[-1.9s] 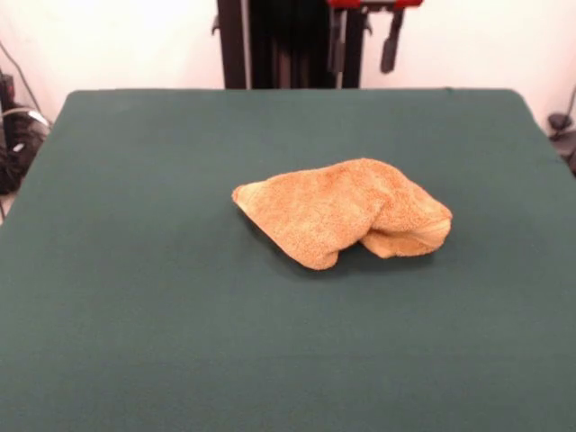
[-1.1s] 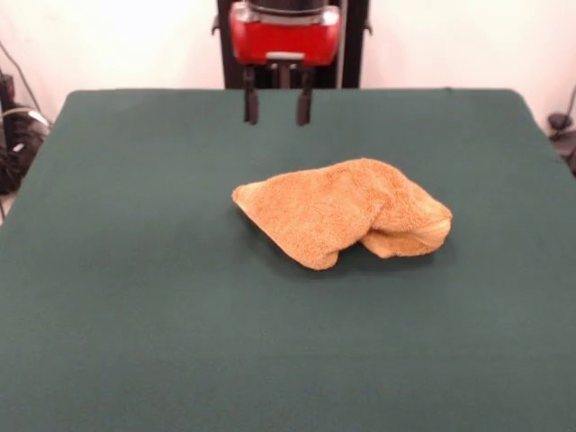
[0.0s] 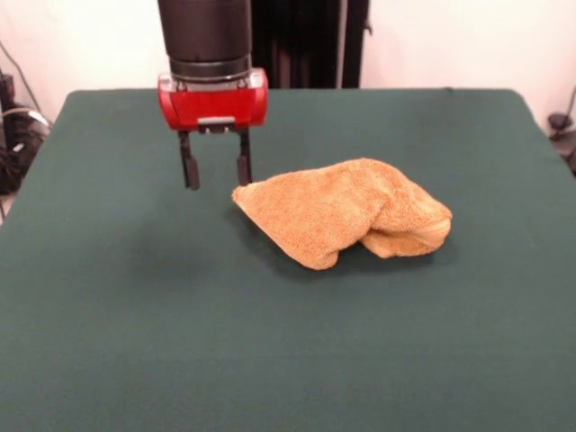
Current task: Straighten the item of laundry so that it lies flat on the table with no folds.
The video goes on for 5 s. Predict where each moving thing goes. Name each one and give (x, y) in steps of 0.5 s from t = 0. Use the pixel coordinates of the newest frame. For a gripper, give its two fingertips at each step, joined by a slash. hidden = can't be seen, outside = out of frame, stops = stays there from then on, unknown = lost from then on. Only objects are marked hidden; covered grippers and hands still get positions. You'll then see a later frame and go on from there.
gripper: (242, 181)/(203, 183) (251, 197)/(214, 200) (270, 200)/(235, 205) (281, 202)/(248, 207) (298, 214)/(266, 220) (305, 218)/(272, 225) (295, 216)/(263, 222) (277, 207)/(245, 212) (275, 224)/(243, 229) stops

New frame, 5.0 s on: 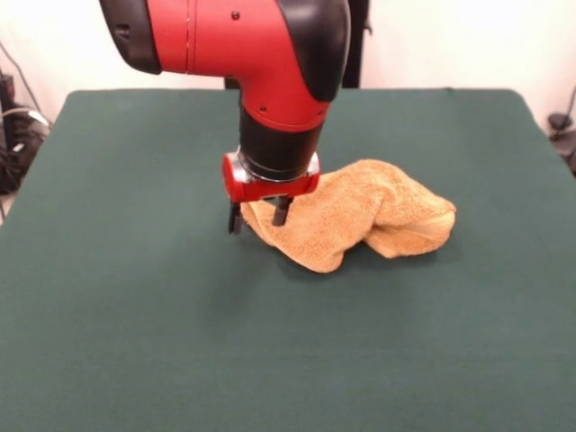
orange towel: (347, 214) (342, 213) (340, 213) (326, 213) (325, 213) (317, 211) (294, 197) (265, 185) (220, 174) (180, 213) (177, 233)
gripper: (275, 227)/(244, 231) (267, 224)/(235, 227) (263, 226)/(232, 229) (244, 225)/(244, 225) (243, 225)/(243, 225) (237, 220)/(237, 220) (210, 179)/(210, 179) (190, 139)/(190, 139) (158, 99)/(158, 99) (92, 77)/(92, 77) (25, 49)/(25, 49)

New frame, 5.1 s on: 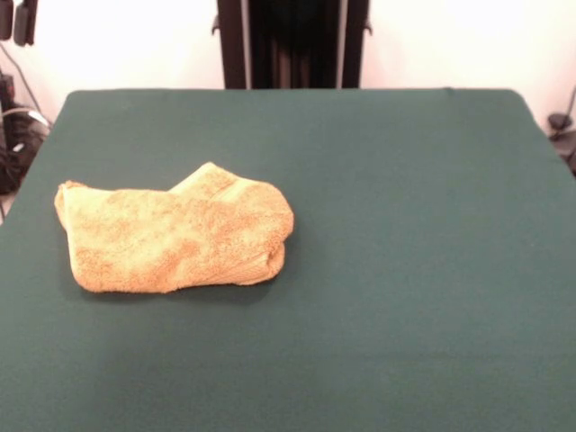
gripper: (17, 38)/(17, 38) (27, 42)/(27, 42) (84, 64)/(84, 64) (136, 80)/(136, 80) (167, 124)/(167, 124) (183, 157)/(183, 157) (207, 183)/(207, 183) (230, 200)/(230, 200) (249, 195)/(249, 195) (244, 176)/(244, 176) (226, 146)/(226, 146)

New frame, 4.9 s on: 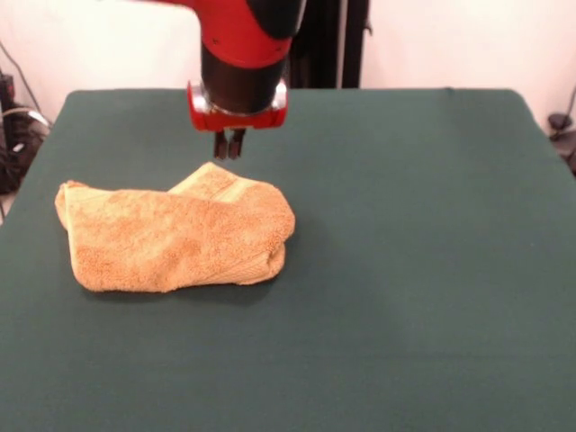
gripper: (231, 157)/(231, 157) (219, 144)/(219, 144) (227, 172)/(227, 172) (237, 182)/(237, 182) (231, 188)/(231, 188) (230, 190)/(230, 190) (228, 191)/(228, 191) (228, 191)/(228, 191) (228, 191)/(228, 191) (227, 191)/(227, 191) (218, 187)/(218, 187)

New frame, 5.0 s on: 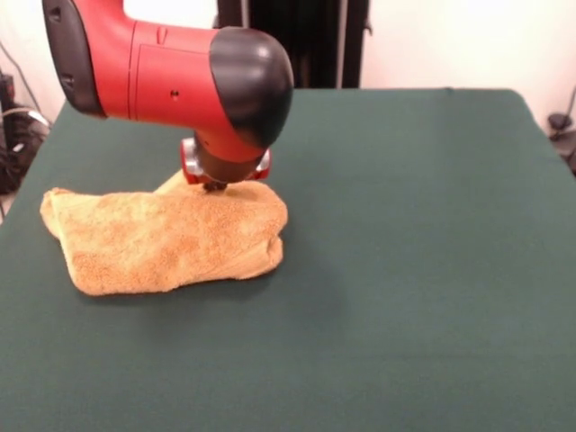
orange towel: (169, 234) (153, 222) (149, 208) stops
gripper: (218, 187)/(218, 187) (172, 170)/(172, 170) (146, 156)/(146, 156) (131, 137)/(131, 137) (101, 120)/(101, 120) (92, 126)/(92, 126) (87, 147)/(87, 147) (112, 161)/(112, 161) (140, 164)/(140, 164) (170, 155)/(170, 155) (181, 145)/(181, 145)

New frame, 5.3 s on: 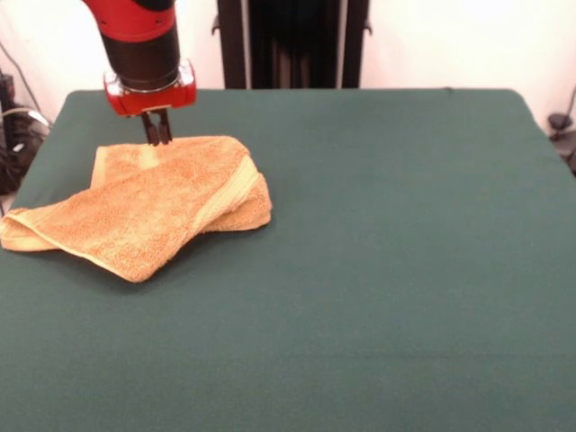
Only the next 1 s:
gripper: (169, 143)/(169, 143) (145, 144)/(145, 144) (120, 172)/(120, 172)

